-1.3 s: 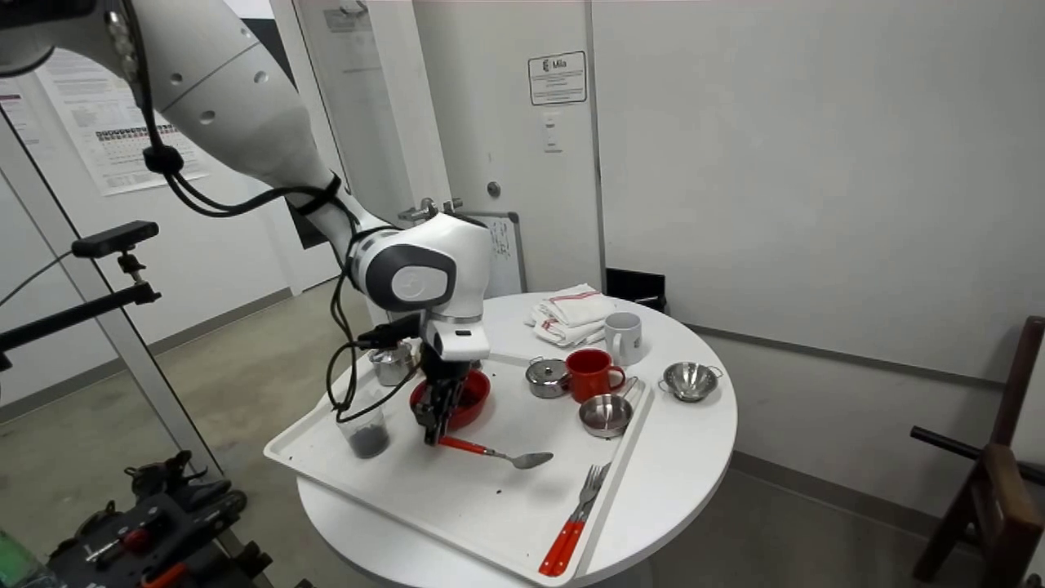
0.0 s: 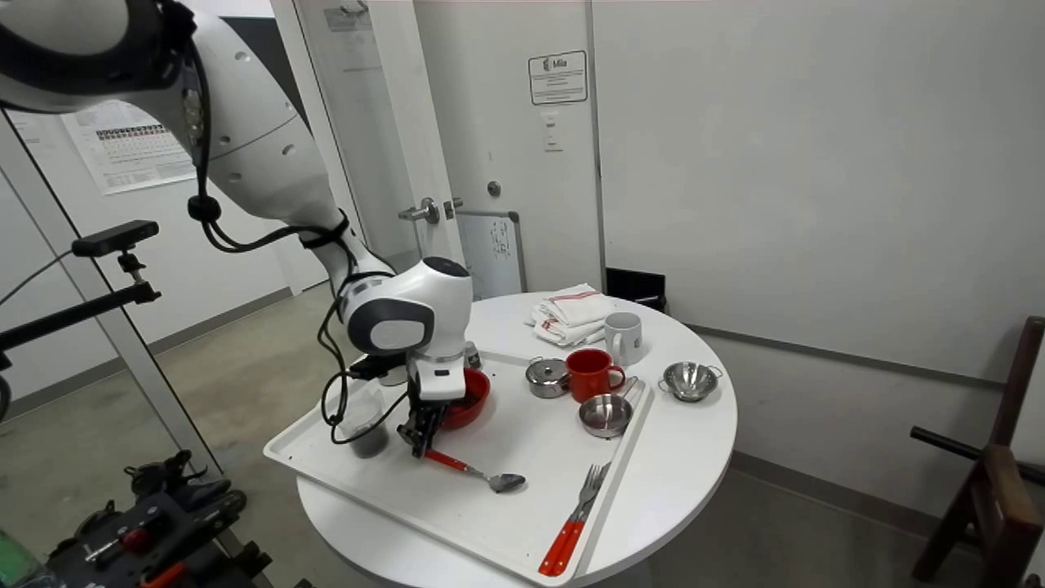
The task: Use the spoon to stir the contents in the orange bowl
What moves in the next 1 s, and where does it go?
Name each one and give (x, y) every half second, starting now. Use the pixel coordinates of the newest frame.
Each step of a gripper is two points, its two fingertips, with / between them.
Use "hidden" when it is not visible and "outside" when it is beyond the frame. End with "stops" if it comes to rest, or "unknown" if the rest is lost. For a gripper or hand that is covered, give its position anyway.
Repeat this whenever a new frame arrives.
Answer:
gripper: (419, 457)/(425, 451) (420, 461)/(434, 448) (410, 452)/(443, 426)

